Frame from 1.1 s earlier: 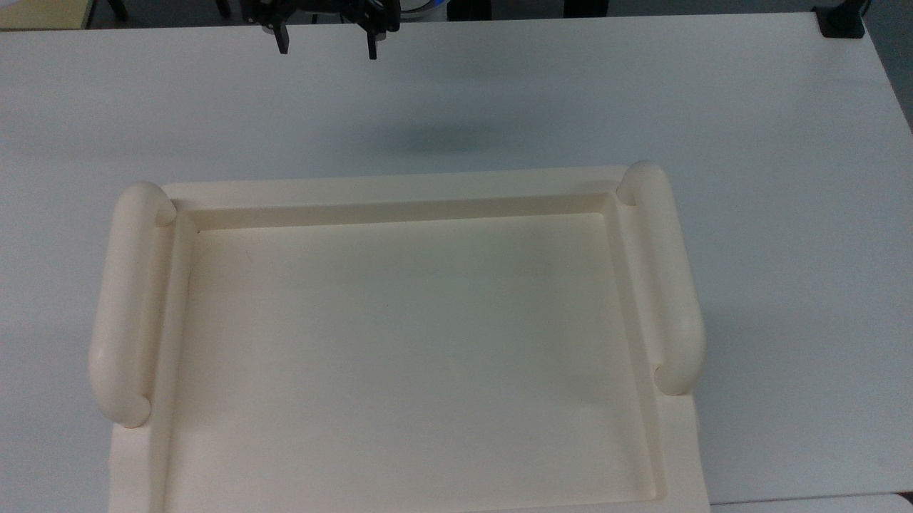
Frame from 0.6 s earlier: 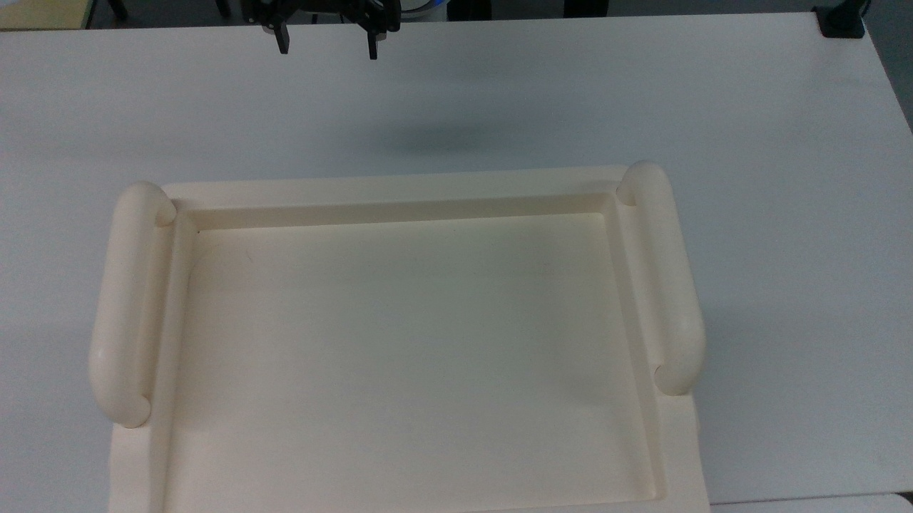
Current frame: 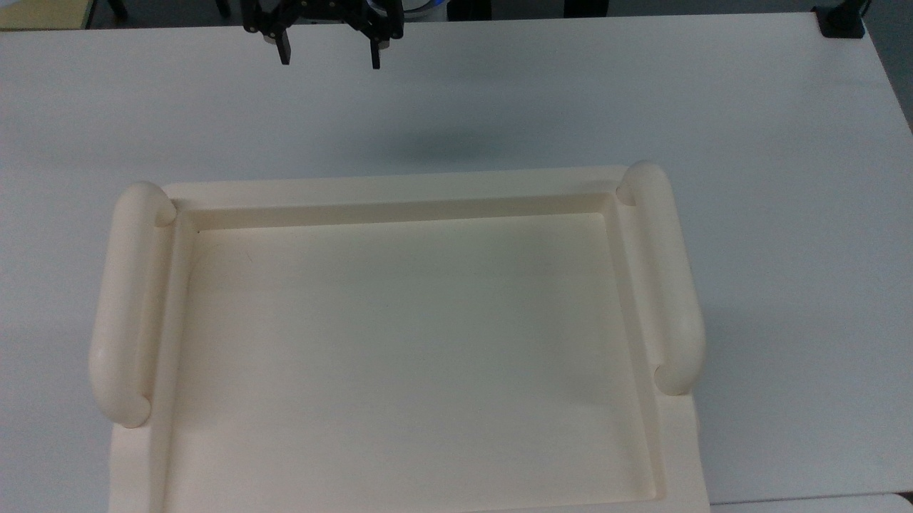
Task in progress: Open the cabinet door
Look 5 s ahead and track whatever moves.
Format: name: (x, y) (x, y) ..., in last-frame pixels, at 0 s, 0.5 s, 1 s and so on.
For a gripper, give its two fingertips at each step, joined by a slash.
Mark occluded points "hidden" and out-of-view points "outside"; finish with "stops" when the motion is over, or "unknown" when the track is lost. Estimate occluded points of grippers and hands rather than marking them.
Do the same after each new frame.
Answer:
cream plastic cabinet: (402, 359) (402, 359) (402, 359) (402, 359) (402, 359) (402, 359) (402, 361) (399, 359) (382, 350) stops
cream cabinet door: hidden hidden hidden hidden hidden hidden hidden hidden hidden (365, 169) (339, 148)
gripper: (293, 61)/(374, 63) (348, 107)/(435, 105) (434, 163)/(528, 159) (457, 194)/(554, 190) (504, 219)/(582, 214) (514, 228)/(571, 226) (528, 230)/(554, 229) (534, 229)/(548, 228) (491, 179)/(506, 180) (375, 92)/(449, 104) outside

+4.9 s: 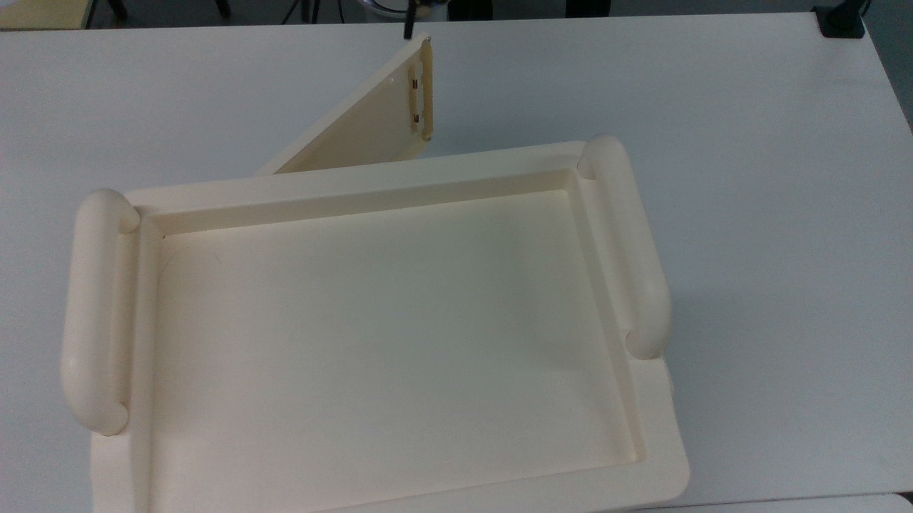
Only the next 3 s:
cream cabinet door: (344, 151) (327, 140) (317, 135) (288, 132) (231, 126) (182, 131) (164, 135)
gripper: (313, 24)/(405, 37) outside (390, 7)/outside (359, 46)/(451, 36) (316, 71)/(402, 65) (313, 73)/(394, 69) (297, 74)/(377, 73)

